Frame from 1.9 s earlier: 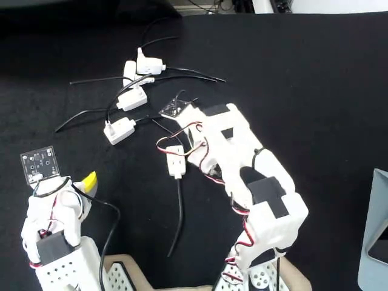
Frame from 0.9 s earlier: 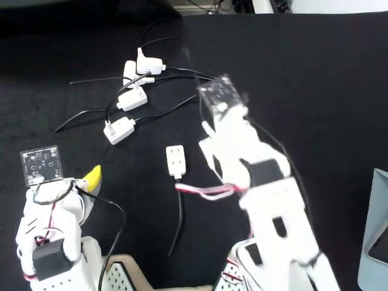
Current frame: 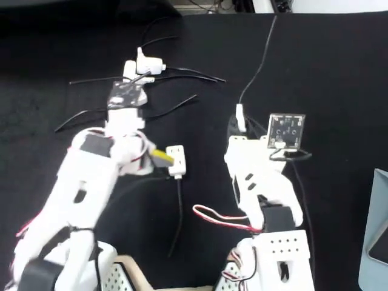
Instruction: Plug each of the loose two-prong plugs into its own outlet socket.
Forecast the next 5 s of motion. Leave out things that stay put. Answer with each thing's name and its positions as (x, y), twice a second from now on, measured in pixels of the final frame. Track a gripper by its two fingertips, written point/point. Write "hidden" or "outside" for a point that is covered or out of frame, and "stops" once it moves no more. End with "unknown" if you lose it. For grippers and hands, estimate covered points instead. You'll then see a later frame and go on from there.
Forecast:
white outlet socket with black cord: (176, 162) (172, 162) (161, 167) (150, 169) (146, 169) stops
white two-prong plug with black cord: (241, 118) (240, 119) (240, 120) (239, 121) (216, 133) (179, 155) (164, 164) (162, 165) (167, 167) (170, 167) (177, 163)
left gripper: (174, 161)/(144, 159) (183, 158)/(157, 158) (178, 166)/(159, 156) (175, 167)/(155, 151) (170, 160)/(151, 147) (159, 153)/(145, 147) (153, 154)/(143, 151) (151, 159)/(142, 157) (147, 179)/(134, 166) (148, 186)/(134, 166) (154, 178)/(140, 161)
right gripper: (234, 115)/(246, 116) (234, 116)/(246, 117) (234, 118)/(245, 118) (233, 119)/(245, 119) (210, 133)/(221, 130) (173, 156)/(182, 150) (157, 166)/(165, 158) (156, 167)/(164, 160) (160, 169)/(168, 161) (164, 169)/(172, 161) (170, 164)/(178, 157)

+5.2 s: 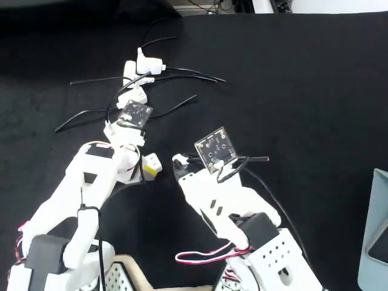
left gripper: (156, 175)/(142, 160) (158, 168)/(140, 158) (156, 158)/(134, 153) (133, 142)/(110, 144) (104, 130)/(82, 139) (99, 128)/(78, 139) (99, 128)/(78, 139) (99, 128)/(78, 139) (99, 128)/(77, 139) (99, 127)/(77, 139) (108, 138)/(86, 144)
right gripper: (175, 161)/(183, 154) (175, 161)/(183, 154) (175, 161)/(183, 155) (166, 163)/(175, 157) (152, 164)/(160, 157) (149, 161)/(157, 154) (149, 159)/(158, 153) (149, 161)/(158, 154) (148, 161)/(158, 153) (147, 161)/(158, 152) (160, 168)/(172, 158)

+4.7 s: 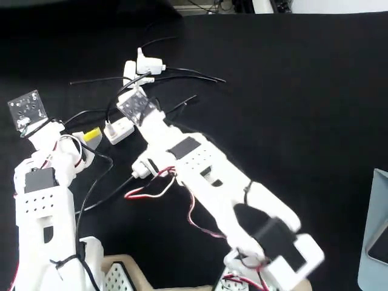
white outlet socket with black cord: (146, 164) (146, 164) (146, 164) hidden hidden (148, 129) stops
white two-prong plug with black cord: hidden hidden (152, 151) hidden hidden (155, 118) stops
left gripper: (99, 127)/(77, 139) (114, 145)/(92, 148) (129, 162)/(107, 158) (152, 175)/(135, 162) (158, 168)/(144, 155) (149, 137)/(140, 125) (122, 138)/(112, 133) (95, 138)/(83, 141) (93, 149)/(87, 153) (96, 158)/(91, 160) (103, 179)/(98, 180)
right gripper: (147, 161)/(158, 152) (168, 172)/(181, 162) (190, 184)/(203, 172) (195, 181)/(208, 170) (195, 181)/(208, 170) (195, 179)/(207, 169) (203, 166)/(214, 160) (211, 153)/(221, 151) (218, 161)/(224, 159) (221, 184)/(227, 182) (222, 199)/(229, 196)

